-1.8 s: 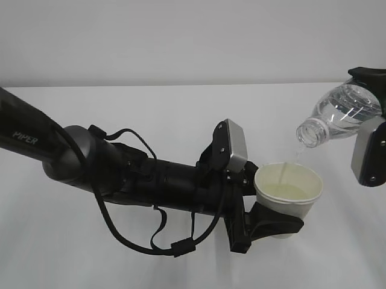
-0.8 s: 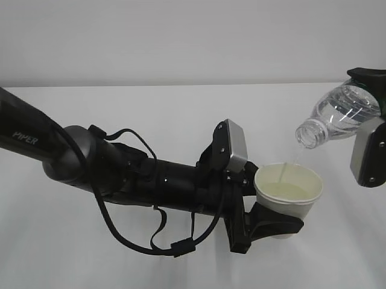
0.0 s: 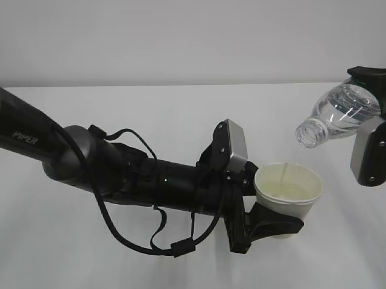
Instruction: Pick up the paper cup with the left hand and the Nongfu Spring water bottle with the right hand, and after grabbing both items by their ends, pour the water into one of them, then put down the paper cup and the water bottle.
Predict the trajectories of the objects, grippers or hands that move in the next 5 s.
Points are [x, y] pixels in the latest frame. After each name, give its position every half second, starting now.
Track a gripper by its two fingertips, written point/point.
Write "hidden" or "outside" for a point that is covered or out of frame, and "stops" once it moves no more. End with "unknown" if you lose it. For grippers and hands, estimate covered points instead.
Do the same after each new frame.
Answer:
white paper cup: [287, 199] [287, 199] [286, 199] [286, 199] [286, 198] [286, 197] [286, 197] [286, 196] [285, 192] [283, 185] [282, 180]
clear water bottle with green label: [346, 110] [346, 110] [346, 109] [346, 109] [346, 109] [346, 108] [347, 107] [350, 99] [357, 85] [364, 77] [365, 77]
robot's left gripper: [295, 198]/[304, 226] [294, 198]/[304, 226] [294, 198]/[304, 226] [294, 198]/[304, 226] [294, 198]/[304, 226] [294, 196]/[304, 223] [294, 196]/[304, 223] [294, 195]/[304, 223] [292, 189]/[304, 216] [291, 185]/[303, 210] [291, 185]/[303, 209]
robot's right gripper: [347, 99]/[352, 70] [347, 99]/[352, 70] [347, 98]/[352, 70] [347, 98]/[352, 69] [347, 98]/[352, 69] [347, 98]/[352, 69] [346, 98]/[353, 69] [344, 98]/[355, 68] [340, 92]/[360, 64] [336, 93]/[363, 72] [337, 81]/[365, 64]

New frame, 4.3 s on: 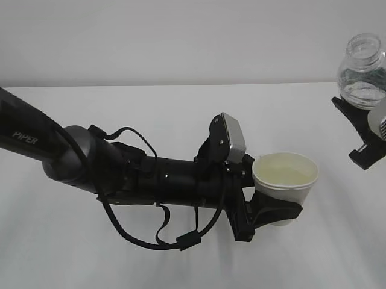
white paper cup: [284, 187] [282, 182] [281, 176] [279, 172] [276, 168] [272, 163] [268, 158] [265, 154] stops
clear water bottle with green label: [364, 77] [365, 77] [366, 77] [369, 86] [373, 103] [365, 108] [356, 112] [346, 116] [336, 113] [333, 117] [332, 120]
robot's left gripper: [291, 186]/[303, 210] [291, 185]/[303, 209] [289, 180]/[302, 203] [285, 169]/[300, 189] [282, 166]/[298, 185] [273, 157]/[289, 173] stops
robot's right gripper: [336, 98]/[362, 74] [337, 82]/[365, 64] [337, 79]/[365, 66] [350, 88]/[378, 80] [349, 107]/[376, 102] [341, 130]/[367, 127] [328, 142]/[353, 139] [317, 133]/[339, 131] [310, 128]/[331, 126] [307, 131]/[328, 129] [307, 133]/[327, 131]

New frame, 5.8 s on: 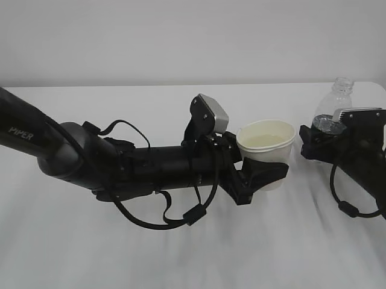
white paper cup: [265, 154] [265, 154] [265, 151] [263, 149] [263, 149] [263, 148] [263, 144] [262, 141] [239, 143] [209, 146] [179, 148]
robot's left gripper: [273, 154]/[289, 170] [273, 154]/[289, 170] [273, 151]/[289, 167] [271, 149]/[288, 164] [271, 149]/[288, 164] [271, 149]/[288, 164] [271, 143]/[287, 157] [271, 143]/[288, 157] [255, 124]/[271, 137] [217, 138]/[230, 149] [185, 146]/[197, 156]
robot's right gripper: [302, 132]/[331, 129] [298, 133]/[325, 130] [303, 131]/[330, 130] [297, 136]/[326, 135] [303, 134]/[334, 130] [318, 139]/[352, 134] [333, 136]/[368, 130] [344, 141]/[382, 132] [340, 143]/[377, 133] stops

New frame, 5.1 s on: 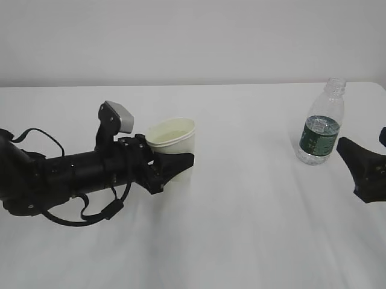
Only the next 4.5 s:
white paper cup: [172, 149] [153, 142] [120, 133] [91, 128] [74, 124] [74, 125] [83, 129] [84, 130] stops
robot's left gripper: [181, 147]/[194, 158] [163, 138]/[176, 148] [126, 134]/[142, 140] [94, 132]/[112, 134] [73, 129]/[92, 127] [80, 130]/[98, 129] [88, 133]/[106, 132] [88, 134]/[106, 134] [84, 134]/[113, 134] [84, 135]/[112, 134]
robot's right gripper: [340, 143]/[377, 133] [340, 143]/[377, 133] [336, 145]/[372, 134] [335, 145]/[372, 134] [335, 147]/[371, 136] [335, 147]/[371, 136] [336, 147]/[372, 136] [338, 147]/[375, 137] [335, 154]/[371, 144] [335, 154]/[371, 144]

